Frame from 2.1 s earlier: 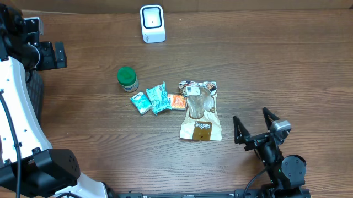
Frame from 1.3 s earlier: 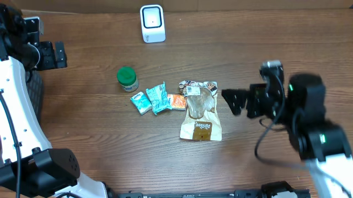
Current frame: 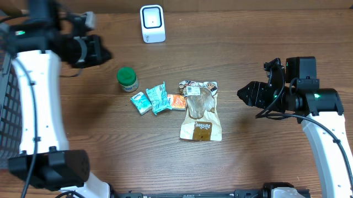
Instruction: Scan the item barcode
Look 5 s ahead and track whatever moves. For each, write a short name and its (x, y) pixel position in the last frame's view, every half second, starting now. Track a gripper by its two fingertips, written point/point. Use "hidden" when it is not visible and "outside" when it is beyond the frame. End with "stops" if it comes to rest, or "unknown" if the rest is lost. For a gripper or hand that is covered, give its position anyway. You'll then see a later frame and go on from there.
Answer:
cream and brown snack pouch: (200, 111) (200, 111) (199, 112) (197, 114) (196, 116) (197, 116) (200, 117) (197, 117) (197, 116) (201, 115) (204, 118)
robot's left gripper: (113, 56)/(113, 56) (195, 87)/(195, 87) (196, 109)/(196, 109) (193, 111)/(193, 111) (192, 115)/(192, 115) (193, 115)/(193, 115) (200, 115)/(200, 115) (187, 105)/(187, 105) (186, 107)/(187, 107) (200, 108)/(200, 108) (196, 110)/(196, 110)
robot's right gripper: (240, 94)/(253, 96) (238, 95)/(250, 98) (238, 95)/(250, 98) (237, 95)/(250, 98) (223, 102)/(236, 107) (216, 114)/(229, 118) (209, 112)/(218, 120) (211, 116)/(212, 116) (214, 113)/(214, 113) (216, 111)/(216, 111) (214, 111)/(222, 114)

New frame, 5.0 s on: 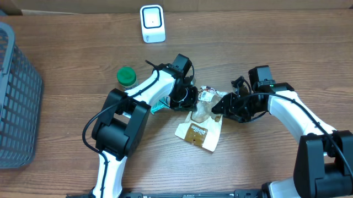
cream and brown snack pouch: (204, 118) (204, 118) (204, 118) (203, 118) (204, 114) (208, 99) (205, 94) (195, 94) (188, 94) (193, 67) (199, 29)
robot's left gripper: (196, 110)/(196, 110) (196, 110)/(196, 110) (197, 110)/(197, 110) (196, 110)/(196, 110) (181, 69)/(181, 69) (100, 48)/(100, 48) (63, 54)/(63, 54) (49, 56)/(66, 55) (22, 64)/(56, 58) (10, 70)/(43, 60) (10, 69)/(43, 60)
robot's right gripper: (214, 111)/(222, 114) (219, 118)/(231, 124) (204, 118)/(211, 125) (205, 119)/(205, 120) (205, 118)/(205, 118) (208, 104)/(208, 104) (207, 100)/(207, 100) (195, 97)/(195, 97) (191, 101)/(191, 101) (191, 100)/(191, 100) (201, 46)/(201, 46)

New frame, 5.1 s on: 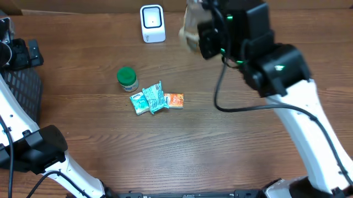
cream and brown snack pouch: (201, 22) (186, 21) (171, 20) (165, 20) (200, 28) (234, 37) (250, 54) (260, 72) (263, 82) (261, 85) (261, 87)
robot's right gripper: (203, 22)/(203, 22) outside (175, 21)/(175, 21) (173, 21)/(173, 21) (171, 21)/(171, 21) (227, 36)/(227, 36) (254, 57)/(254, 57) (262, 74)/(262, 74) (267, 76)/(269, 77) (281, 73)/(286, 76) (251, 61)/(258, 63)

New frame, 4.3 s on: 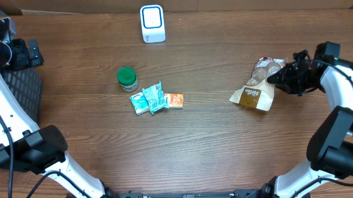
orange tissue pack: (174, 101) (174, 101) (174, 101) (174, 101) (174, 101) (174, 101) (172, 103) (172, 104) (177, 101) (186, 96) (191, 92)
robot's right gripper: (269, 80)/(272, 83) (276, 66)/(283, 70) (229, 73)/(235, 75) (243, 91)/(248, 94) (224, 78)/(229, 80) (182, 85)/(189, 85) (179, 95)/(183, 95) (177, 101)/(183, 101) (181, 101)/(182, 101) (192, 88)/(192, 88) (189, 82)/(199, 80)

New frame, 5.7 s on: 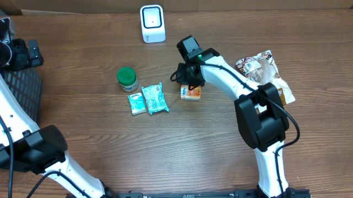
orange tissue pack: (191, 92) (197, 102) (202, 98) (205, 96) (205, 96) (204, 97) (201, 101) (190, 79) (181, 60) (175, 54) (164, 32)
robot's right gripper: (184, 81)/(185, 81) (190, 105)/(190, 105) (203, 89)/(204, 89) (217, 89)/(225, 89) (213, 97)/(219, 97) (211, 95)/(216, 95) (210, 103)/(210, 103) (192, 84)/(192, 84) (191, 67)/(191, 67) (188, 60)/(188, 60) (172, 52)/(172, 52)

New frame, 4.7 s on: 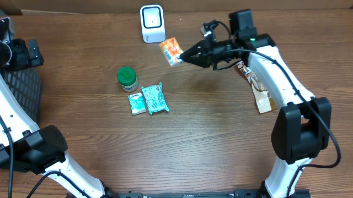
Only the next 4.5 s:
orange tissue pack: (172, 52) (159, 19) hidden (147, 4) (149, 10) (175, 8) (232, 43) (251, 87) (251, 101) (249, 103)
robot's right gripper: (181, 59)/(181, 59) (174, 21)/(174, 21) outside (161, 10)/(161, 10) (161, 14)/(161, 14) (189, 2)/(189, 2) (248, 57)/(248, 57) (261, 92)/(263, 92) (258, 81)/(264, 84) (202, 77)/(211, 80)

